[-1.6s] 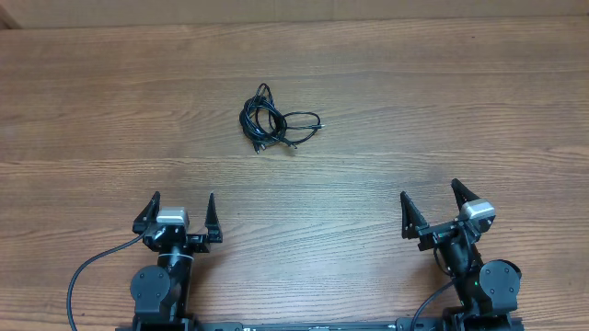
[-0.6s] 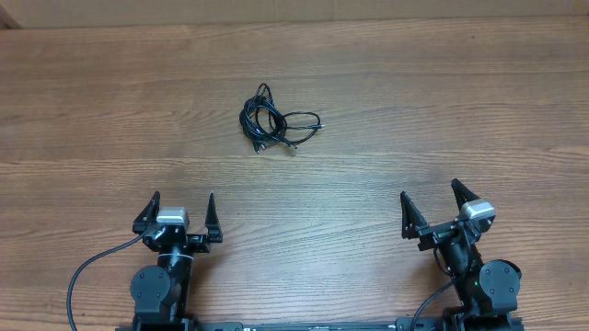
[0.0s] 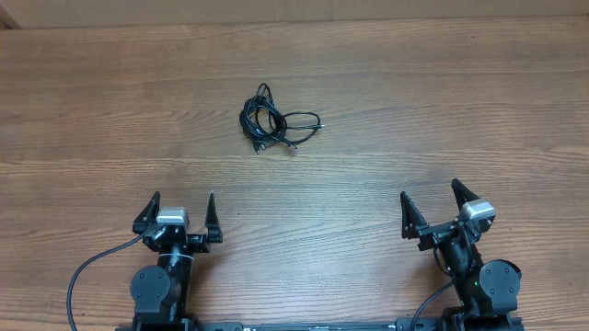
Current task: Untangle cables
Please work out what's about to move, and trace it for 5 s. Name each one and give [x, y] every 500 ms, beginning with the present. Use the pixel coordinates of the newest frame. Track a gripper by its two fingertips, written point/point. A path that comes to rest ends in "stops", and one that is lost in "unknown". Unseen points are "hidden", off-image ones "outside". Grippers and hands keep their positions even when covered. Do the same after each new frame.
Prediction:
robot's left gripper: [160, 194]/[209, 194] [160, 194]/[209, 194] [162, 179]/[215, 187] [134, 178]/[199, 190] [133, 126]/[201, 143] [158, 75]/[218, 92] [188, 92]/[235, 92] [201, 103]/[243, 95] [230, 115]/[230, 115] [244, 129]/[255, 125] [249, 137]/[266, 130]
robot's right gripper: [405, 194]/[452, 181] [405, 194]/[451, 181] [399, 198]/[444, 182] [412, 203]/[464, 175] [425, 210]/[482, 178] [412, 148]/[461, 127] [365, 137]/[395, 135] [361, 142]/[392, 146] [375, 135]/[410, 153] [376, 155]/[409, 175] [376, 152]/[409, 172]

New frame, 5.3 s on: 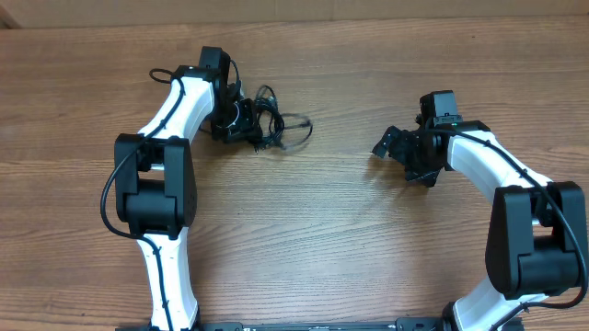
black cable bundle: [271, 123] [287, 151] [303, 182] stops
robot's left gripper: [249, 138]/[260, 134] [264, 153]/[266, 152] [285, 182]/[285, 182] [271, 137]/[293, 136] [249, 108]/[281, 109] [252, 140]/[270, 141] [254, 149]/[263, 150] [256, 149]/[256, 149] [256, 149]/[256, 149] [256, 150]/[256, 150] [257, 154]/[257, 154]

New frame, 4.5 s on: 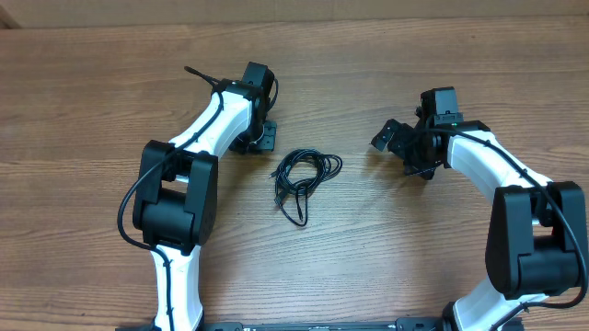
black cable bundle: [303, 178] [303, 178] [303, 178] [303, 178] [303, 178] [303, 180] [303, 179] [306, 175] [313, 178] [321, 180] [329, 182]
robot's left gripper: [256, 150]/[256, 150] [258, 156]/[258, 156] [260, 183]/[260, 183] [274, 155]/[289, 155] [274, 153]/[288, 155] [280, 171]/[284, 171] [285, 170]/[285, 171] [294, 158]/[294, 158] [307, 160]/[307, 160] [317, 162]/[317, 162] [320, 164]/[321, 164]
robot's right gripper: [375, 144]/[407, 163] [375, 144]/[407, 164] [375, 144]/[407, 164] [358, 139]/[386, 159] [333, 153]/[361, 168] [331, 160]/[350, 168] [334, 181]/[338, 183] [320, 195]/[330, 199] [314, 169]/[321, 173] [324, 159]/[333, 166] [328, 155]/[335, 161]

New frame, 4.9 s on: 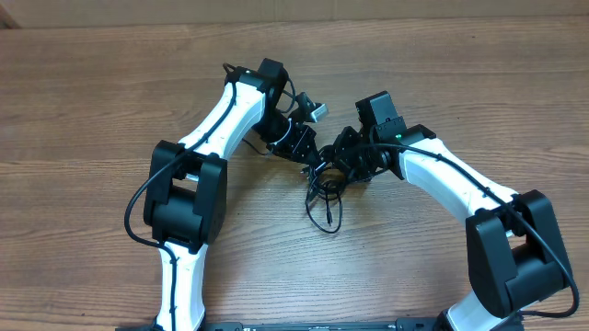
black cable bundle: [328, 182] [333, 183] [339, 183] [345, 184] [349, 182] [354, 180] [359, 177] [361, 170] [364, 168] stops
robot's left gripper: [320, 164]/[320, 164] [326, 165]/[326, 165] [333, 169]/[333, 169] [335, 171]/[335, 171] [336, 176]/[337, 176] [341, 173]/[341, 173] [335, 173]/[335, 173] [327, 171]/[327, 171] stops
robot's right gripper: [327, 156]/[334, 161] [329, 154]/[337, 161] [330, 157]/[337, 162] [330, 162]/[330, 162] [337, 166]/[337, 166] [352, 165]/[352, 165] [361, 170]/[361, 170] [379, 171]/[380, 171] [384, 173]/[384, 173] [386, 173]/[386, 173] [389, 173]/[389, 173]

